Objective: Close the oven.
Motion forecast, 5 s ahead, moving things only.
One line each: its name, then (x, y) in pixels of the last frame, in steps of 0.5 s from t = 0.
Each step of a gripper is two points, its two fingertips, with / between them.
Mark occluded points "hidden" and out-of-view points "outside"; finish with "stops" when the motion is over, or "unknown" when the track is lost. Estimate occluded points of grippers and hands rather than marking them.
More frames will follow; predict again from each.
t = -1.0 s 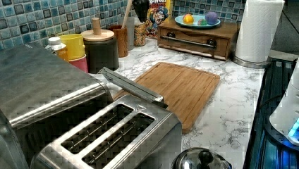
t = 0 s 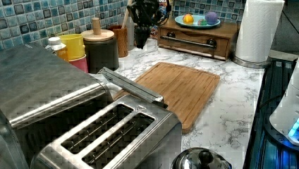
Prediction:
black robot gripper: (139, 48)/(142, 49) (141, 59)/(144, 60) (143, 71)/(146, 72) (145, 80)/(147, 81) (146, 87)/(149, 89) (144, 90)/(146, 92) (139, 90)/(142, 92) (136, 90)/(139, 92) (138, 94)/(141, 96) (135, 90)/(138, 92) (133, 88)/(135, 90)

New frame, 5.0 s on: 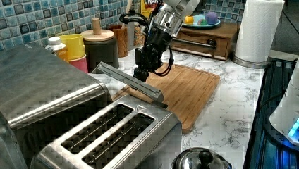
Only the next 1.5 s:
toaster oven door: (115, 92) (112, 90) (103, 87) (94, 84)
black robot gripper: (133, 88)/(135, 90) (127, 83)/(130, 85) (107, 74)/(110, 76) (87, 64)/(90, 66)

